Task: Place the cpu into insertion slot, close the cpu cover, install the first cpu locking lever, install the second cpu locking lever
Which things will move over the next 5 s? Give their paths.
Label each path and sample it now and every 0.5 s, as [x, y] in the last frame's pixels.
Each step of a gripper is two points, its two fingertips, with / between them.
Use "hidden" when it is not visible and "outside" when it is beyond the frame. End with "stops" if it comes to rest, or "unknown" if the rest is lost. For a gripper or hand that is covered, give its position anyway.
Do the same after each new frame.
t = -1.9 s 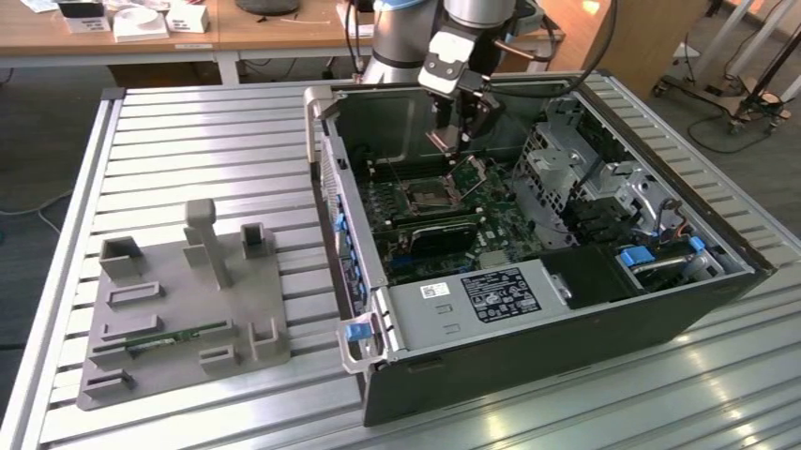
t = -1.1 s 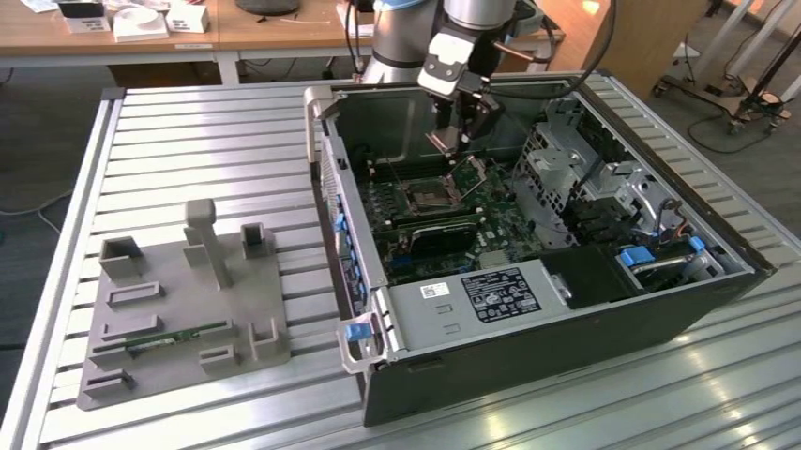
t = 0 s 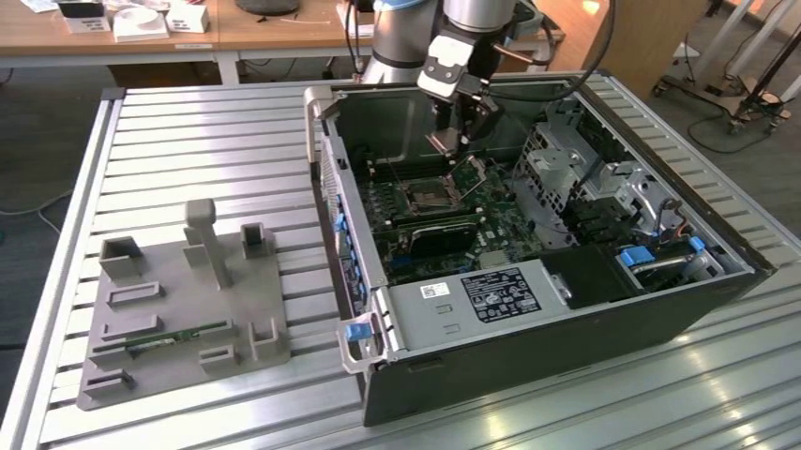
silver CPU chip: [446, 140] [445, 141] [445, 142] [444, 143] [444, 144] [444, 145] [443, 147] [442, 149] stops
gripper: [463, 152]/[445, 133] [462, 152]/[445, 134] [462, 154]/[445, 135] [461, 155]/[444, 136] [461, 156]/[444, 137] [460, 157]/[444, 138] [460, 158]/[443, 139] [459, 161]/[443, 142] [458, 164]/[443, 144] stops

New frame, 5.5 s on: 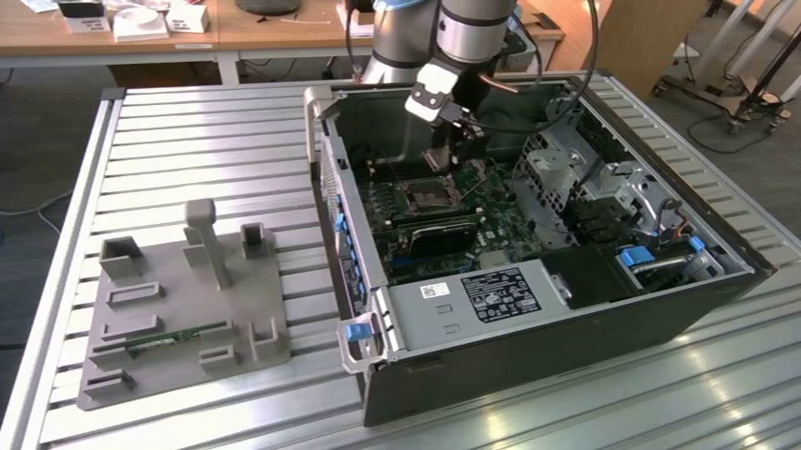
silver CPU chip: [441, 157] [439, 161] [437, 164] [435, 168] [432, 172] [430, 176] [429, 180] [430, 185] [430, 189] stops
gripper: [454, 170]/[441, 150] [450, 174]/[437, 154] [448, 178]/[437, 158] [443, 181]/[432, 161] [442, 184]/[431, 165] [440, 189]/[431, 169] [439, 193]/[430, 173] [439, 196]/[429, 177] stops

